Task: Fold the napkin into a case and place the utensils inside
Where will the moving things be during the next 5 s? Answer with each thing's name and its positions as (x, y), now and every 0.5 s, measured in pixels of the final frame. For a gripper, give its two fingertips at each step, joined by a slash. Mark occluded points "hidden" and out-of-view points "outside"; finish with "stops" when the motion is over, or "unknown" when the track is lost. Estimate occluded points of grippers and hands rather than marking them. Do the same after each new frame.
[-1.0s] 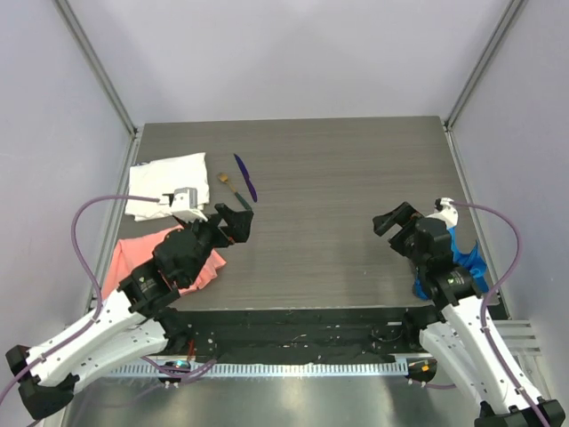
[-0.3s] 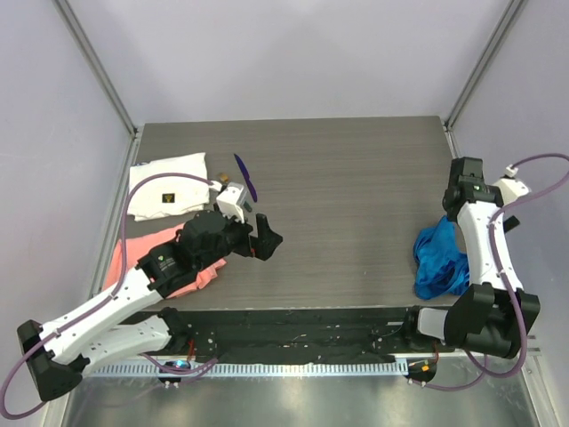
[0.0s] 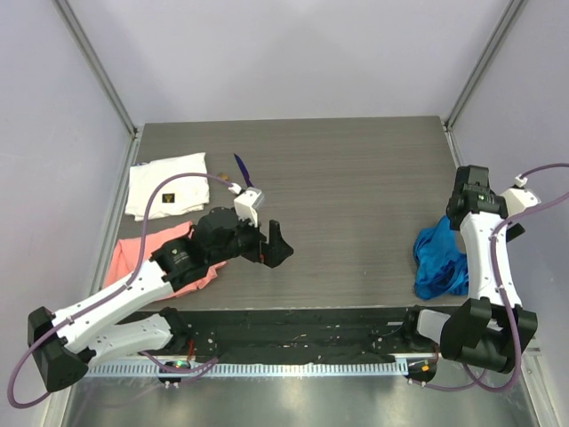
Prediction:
blue napkin: (448, 262) (448, 262) (402, 198) (334, 181) (320, 222) (327, 237) stops
robot's left gripper: (267, 238)/(292, 249) (270, 237)/(295, 248) (275, 219)/(301, 228) (254, 174)/(283, 182) (278, 196)/(304, 196) (272, 194)/(290, 190) (258, 214)/(268, 211) (262, 213)/(271, 210) (267, 215)/(275, 212) (269, 215)/(278, 212) (282, 199)/(294, 196)
robot's right gripper: (478, 229)/(494, 252) (473, 239)/(478, 244) (394, 145)/(394, 145) (358, 130)/(358, 130) (409, 246)/(409, 247) (343, 188)/(367, 192) (282, 166)/(295, 164) (284, 182)/(292, 179) (285, 183)/(293, 180) (290, 189)/(292, 188) (315, 171)/(315, 171)

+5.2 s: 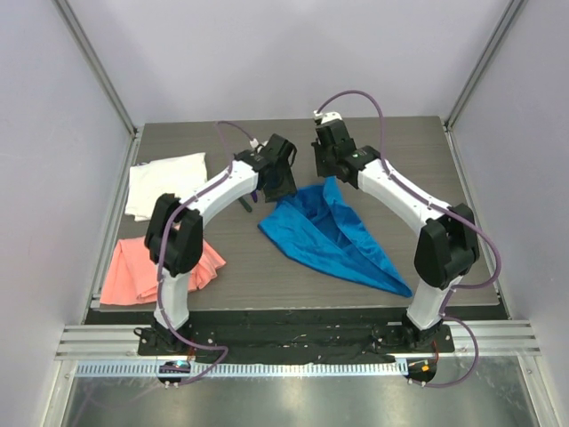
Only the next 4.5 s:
blue napkin: (329, 238) (329, 239) (329, 239) (329, 238) (331, 227) (357, 216) (359, 213) (357, 203) stops
robot's left gripper: (279, 200)/(293, 195) (275, 207)/(289, 200) (278, 209)/(289, 202) (287, 207)/(291, 204) (277, 202)/(278, 202) (265, 176)/(265, 176) (279, 189)/(279, 189) (318, 127)/(323, 128) (296, 170)/(318, 174) (319, 253)/(337, 260)
robot's right gripper: (322, 168)/(322, 168) (328, 183)/(328, 183) (328, 183)/(328, 183) (328, 185)/(328, 185) (380, 162)/(380, 162) (470, 165)/(470, 165) (444, 170)/(444, 170) (445, 198)/(445, 198) (438, 205)/(438, 205) (438, 199)/(438, 199)

